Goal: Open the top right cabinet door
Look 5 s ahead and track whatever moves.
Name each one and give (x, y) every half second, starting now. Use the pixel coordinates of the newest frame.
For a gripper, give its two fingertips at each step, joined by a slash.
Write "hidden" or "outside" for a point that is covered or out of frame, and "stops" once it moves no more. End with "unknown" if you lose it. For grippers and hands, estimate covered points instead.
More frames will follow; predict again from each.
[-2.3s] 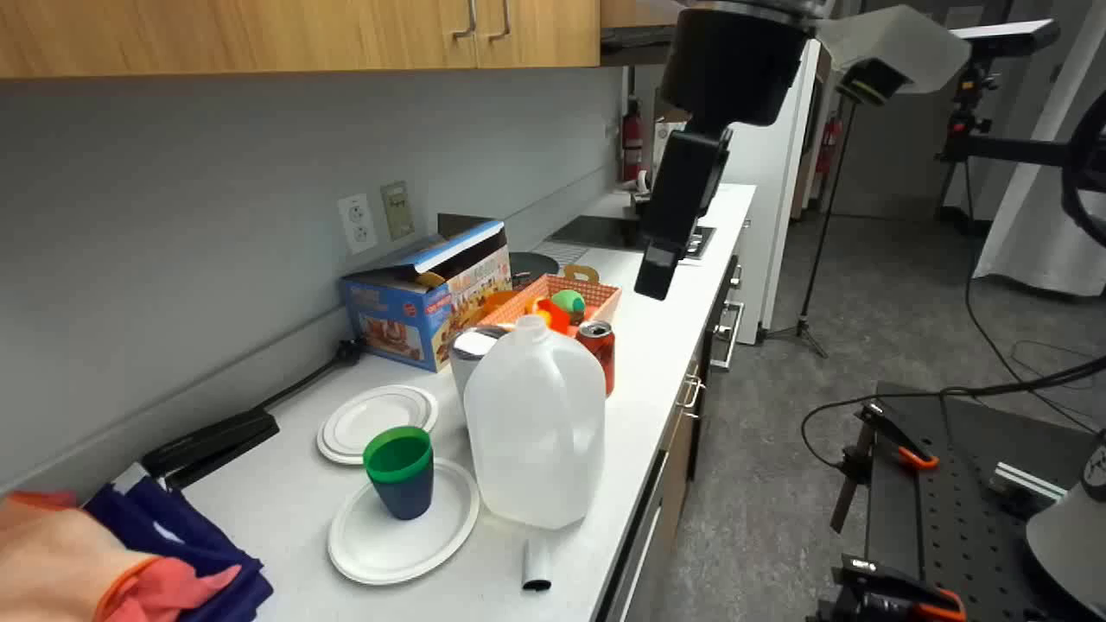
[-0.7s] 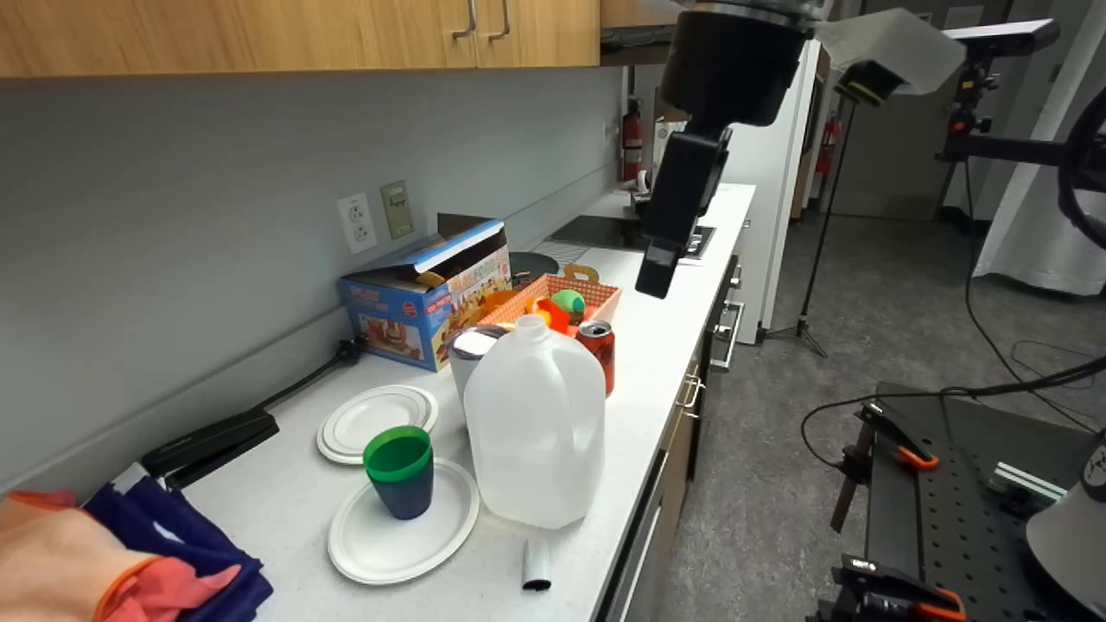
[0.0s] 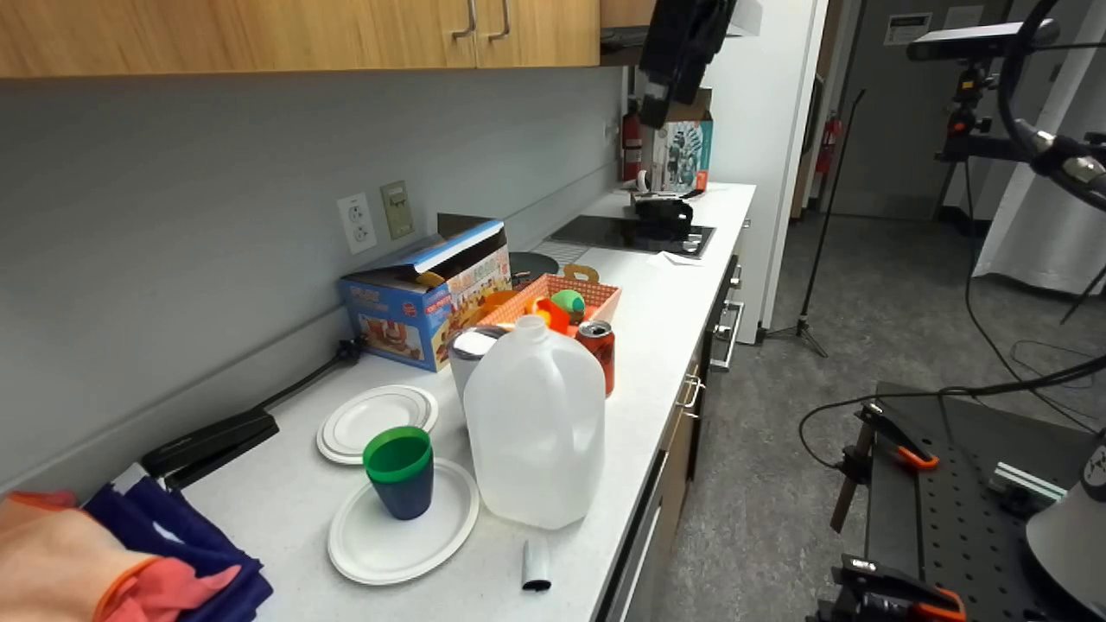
wooden cabinet door: (537, 33) (537, 33) (537, 33) (537, 33) (537, 33) (537, 33) (537, 33) (539, 33) (548, 33) (577, 32) (605, 31)
black robot gripper: (652, 126)/(683, 100) (617, 54)/(658, 28) (613, 54)/(655, 28) (576, 43)/(623, 18) (537, 24)/(588, 2) outside outside outside outside outside outside

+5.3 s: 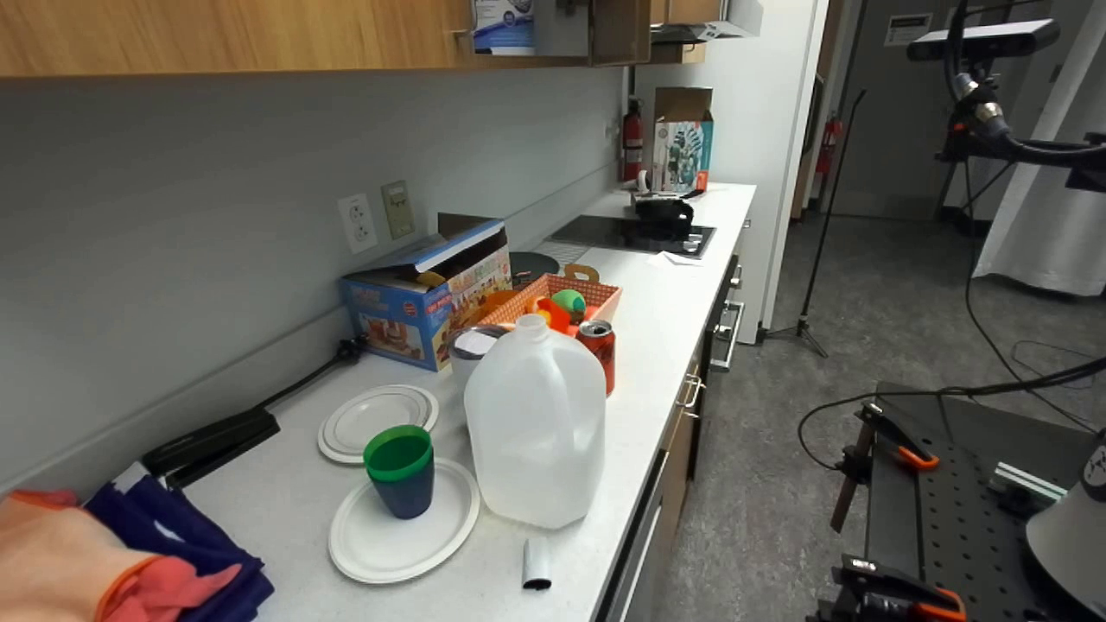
wooden cabinet door: (620, 31) (639, 31) (638, 31) (638, 31) (638, 31) (639, 31) (663, 30) (686, 29) (706, 29) stops

